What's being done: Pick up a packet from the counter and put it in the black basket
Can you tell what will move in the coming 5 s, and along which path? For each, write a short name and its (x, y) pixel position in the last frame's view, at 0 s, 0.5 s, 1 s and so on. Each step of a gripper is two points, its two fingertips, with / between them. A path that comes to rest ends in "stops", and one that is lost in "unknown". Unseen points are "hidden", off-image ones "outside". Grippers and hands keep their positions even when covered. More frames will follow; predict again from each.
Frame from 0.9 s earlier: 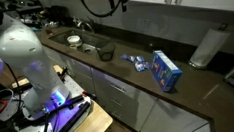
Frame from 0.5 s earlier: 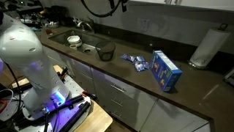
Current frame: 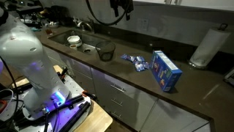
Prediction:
blue and white snack packet: (139, 67) (139, 67) (139, 67) (139, 67) (139, 67) (139, 67) (139, 65) (138, 64) (137, 62) (123, 54) (108, 44)
small blue snack packet: (146, 65) (146, 65) (146, 65) (146, 65) (146, 65) (146, 65) (147, 66) (149, 66) (151, 66) stops
black robot gripper: (117, 16)/(128, 20) (122, 31)/(133, 34) (122, 46)/(132, 50) (124, 54)/(133, 58) (130, 60)/(139, 64) (135, 65)/(143, 69) (136, 65)/(142, 67) (136, 63)/(140, 64) (136, 61)/(139, 62) (121, 52)/(124, 52) (107, 41)/(109, 42)

